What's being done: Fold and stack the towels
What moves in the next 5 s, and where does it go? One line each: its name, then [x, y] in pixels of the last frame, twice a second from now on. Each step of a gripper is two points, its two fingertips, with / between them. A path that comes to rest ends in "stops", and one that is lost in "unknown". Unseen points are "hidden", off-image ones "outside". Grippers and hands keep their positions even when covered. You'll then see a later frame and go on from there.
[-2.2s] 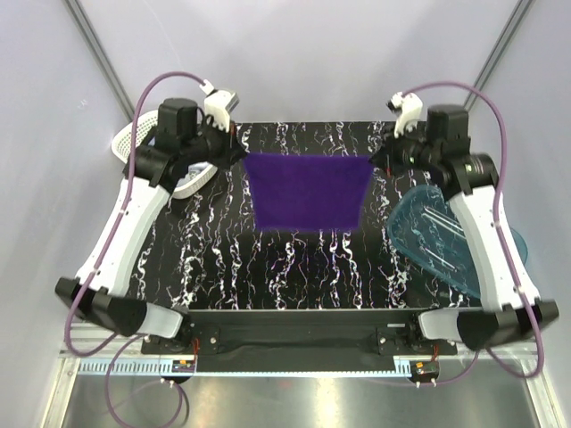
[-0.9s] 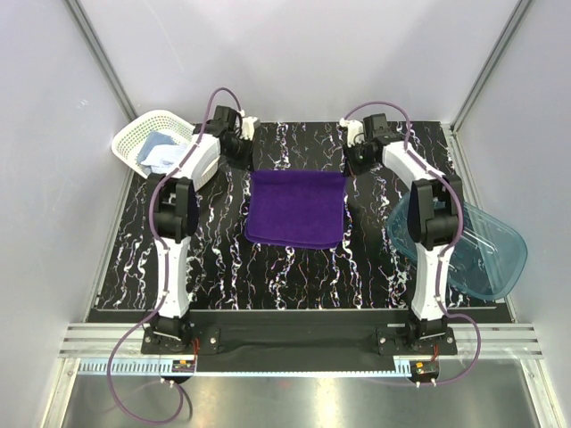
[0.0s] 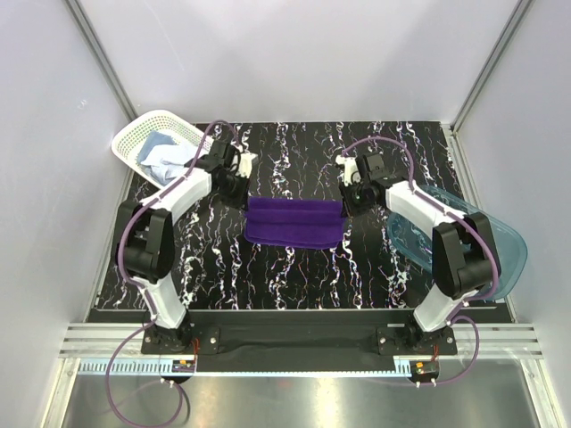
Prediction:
purple towel: [294, 223] [294, 225] [294, 225] [294, 225] [294, 225] [293, 225] [293, 227] [307, 228] [337, 219] [369, 210] [401, 211]
robot's left gripper: [247, 209]/[247, 209] [243, 218]/[246, 219] [244, 215]/[252, 216] [238, 231]/[246, 231] [244, 214]/[254, 212] [239, 225]/[248, 222] [232, 224]/[242, 221] [209, 201]/[224, 199] [213, 207]/[229, 207] [214, 209]/[229, 209] [217, 208]/[233, 208]
robot's right gripper: [343, 216]/[343, 216] [342, 231]/[345, 230] [335, 229]/[340, 230] [339, 242]/[344, 243] [329, 221]/[346, 224] [327, 223]/[341, 226] [332, 228]/[332, 228] [345, 226]/[345, 226] [371, 207]/[371, 207] [402, 198]/[402, 198] [442, 210]/[442, 210]

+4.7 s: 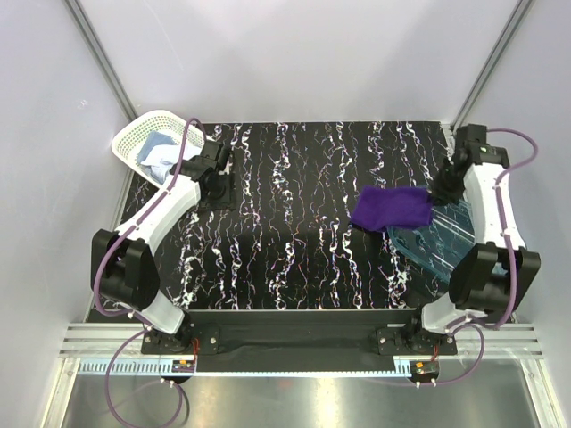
purple towel: [393, 208] [407, 214] [414, 232] [419, 238] [429, 245] [440, 251] [447, 255] stops
translucent blue bin: [457, 243] [457, 243] [458, 252] stops
robot's left gripper: [215, 209]/[231, 209] [220, 208]/[236, 208] [225, 208]/[242, 208] [226, 208]/[242, 208] [228, 207]/[244, 207] [231, 208]/[247, 208] [231, 207]/[247, 207] [234, 202]/[251, 202] [232, 197]/[249, 196] [209, 150]/[237, 147] [184, 130]/[217, 122]
robot's right gripper: [429, 204]/[429, 204] [447, 222]/[447, 222] [459, 242]/[459, 242] [466, 249]/[466, 249] [480, 258]/[480, 258] [486, 256]/[493, 263] [491, 235]/[496, 241] [424, 232]/[426, 234] [408, 231]/[412, 237] [375, 158]/[399, 172] [341, 161]/[367, 166]

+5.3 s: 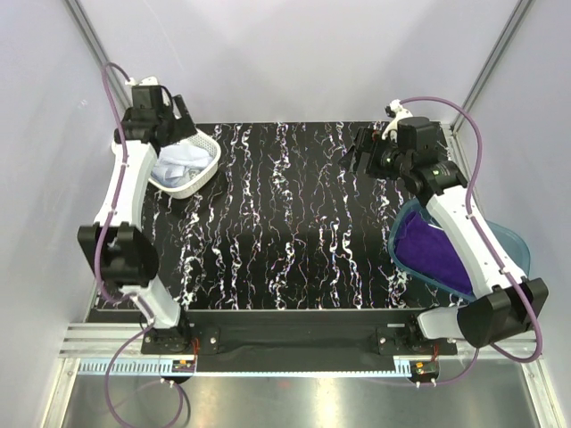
white towel: [176, 161] [176, 161] [178, 161] [190, 147] [224, 143] [284, 247] [284, 247] [281, 239] [278, 226] [263, 203] [256, 227]
robot's left gripper: [163, 141]/[190, 130] [164, 154]/[183, 147] [179, 164]/[181, 163] [177, 122]/[177, 122] [240, 137]/[240, 137] [234, 225]/[252, 222] [225, 237]/[242, 233] [229, 258]/[244, 253] [241, 225]/[241, 225] [238, 241]/[243, 239] [239, 199]/[257, 195]
robot's right gripper: [340, 163]/[366, 167] [338, 167]/[364, 169] [336, 170]/[362, 172] [336, 169]/[362, 172] [345, 164]/[373, 168] [343, 185]/[365, 189] [311, 201]/[322, 201] [295, 195]/[305, 195] [291, 178]/[291, 178] [303, 152]/[303, 152] [326, 198]/[326, 198]

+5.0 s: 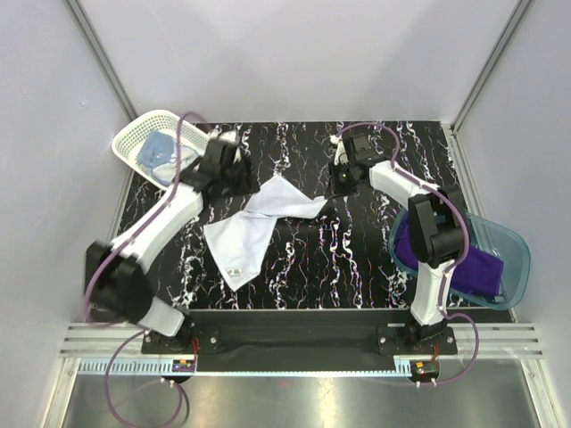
white towel: [256, 228] [256, 228] [255, 228] [255, 228] [266, 207] [294, 119] [314, 189] [311, 207] [296, 198] [296, 206] [294, 222]
robot's left gripper: [241, 191]/[258, 187] [257, 176]/[272, 178] [261, 178]/[274, 181] [272, 181]/[272, 181] [268, 148]/[268, 148] [245, 105]/[245, 105] [258, 142]/[258, 142] [262, 143]/[262, 143] [264, 135]/[264, 135] [259, 155]/[259, 155] [258, 198]/[258, 198]
robot's right gripper: [326, 198]/[326, 198] [316, 198]/[316, 198] [315, 197]/[315, 197] [316, 198]/[316, 198] [330, 160]/[330, 160] [371, 106]/[371, 106] [384, 131]/[384, 131] [349, 132]/[349, 132] [334, 135]/[334, 135] [337, 152]/[337, 152] [335, 190]/[335, 190]

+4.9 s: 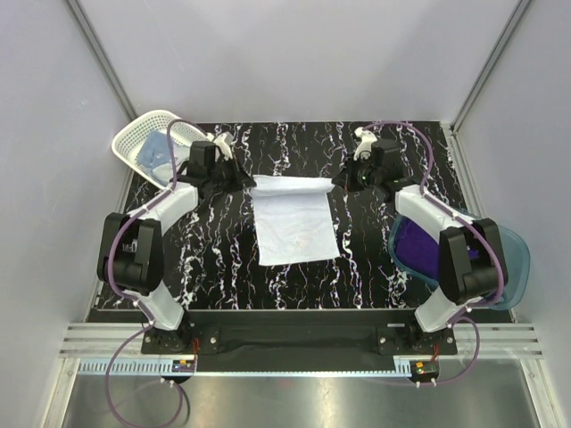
white towel: [294, 220] [294, 227] [294, 227] [294, 227] [293, 229] [293, 230] [294, 231] [294, 231] [293, 232] [293, 245] [293, 244]
robot's left gripper: [256, 183]/[256, 183] [244, 235]/[256, 232] [245, 236]/[259, 230] [252, 248]/[262, 245] [252, 248]/[256, 247] [255, 249]/[256, 249] [256, 249]/[256, 249] [257, 248]/[257, 248] [258, 242]/[258, 242] [256, 267]/[256, 267] [259, 258]/[259, 258]
robot's right gripper: [334, 181]/[334, 181] [337, 239]/[341, 239] [336, 224]/[345, 227] [333, 243]/[339, 245] [331, 245]/[334, 246] [331, 247]/[334, 248] [334, 249]/[335, 249] [334, 247]/[334, 247] [334, 240]/[334, 240] [336, 259]/[336, 259] [338, 250]/[338, 250]

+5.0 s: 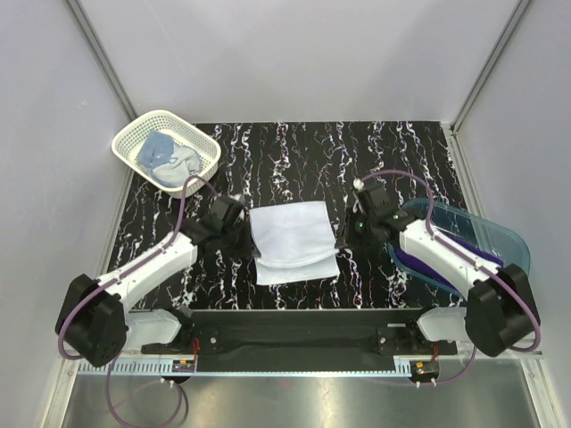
white towel: [293, 243] [295, 251] [295, 251] [294, 253] [294, 258] [294, 259] [294, 259] [296, 254] stops
robot's left gripper: [259, 254]/[259, 254] [256, 278]/[256, 278] [256, 278]/[256, 278] [258, 263]/[258, 263] [253, 291]/[253, 291] [242, 289]/[256, 286] [252, 230]/[262, 229] [251, 222]/[260, 221] [247, 210]/[260, 212] [253, 215]/[263, 218] [255, 216]/[259, 217]
robot's right gripper: [337, 246]/[337, 246] [340, 272]/[340, 272] [341, 274]/[341, 274] [338, 262]/[338, 262] [340, 280]/[340, 280] [339, 282]/[347, 285] [314, 225]/[317, 225] [320, 223]/[323, 223] [320, 207]/[327, 206] [325, 215]/[333, 212] [325, 215]/[329, 214]

